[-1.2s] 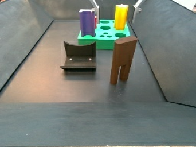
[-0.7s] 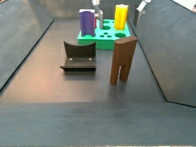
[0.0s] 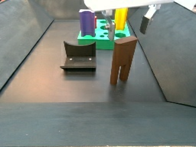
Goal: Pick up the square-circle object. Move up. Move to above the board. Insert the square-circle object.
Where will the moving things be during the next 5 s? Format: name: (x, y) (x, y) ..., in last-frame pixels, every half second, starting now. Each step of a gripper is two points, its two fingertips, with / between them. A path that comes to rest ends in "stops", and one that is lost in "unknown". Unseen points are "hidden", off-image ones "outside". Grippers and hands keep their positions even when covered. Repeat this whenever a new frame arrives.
brown two-legged square-circle peg: (123, 58) (123, 58) (123, 58) (123, 58) (124, 59) (124, 59) (123, 60) (129, 40) (134, 19) (131, 4) (123, 0)
gripper: (113, 38)/(140, 33) (112, 42)/(138, 36) (112, 48)/(138, 41) (112, 56)/(135, 49) (119, 56)/(129, 53) (119, 57)/(130, 53) (118, 56)/(129, 52) (121, 40)/(133, 37) (132, 13)/(144, 12) outside outside

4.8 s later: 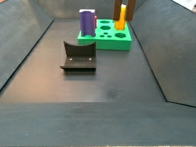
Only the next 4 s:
brown two-legged square-circle peg: (126, 0) (119, 0) hidden hidden (115, 0) (118, 0) (119, 5) (120, 9) (120, 12)
gripper: outside outside outside outside outside outside outside outside (116, 7)/(123, 7)

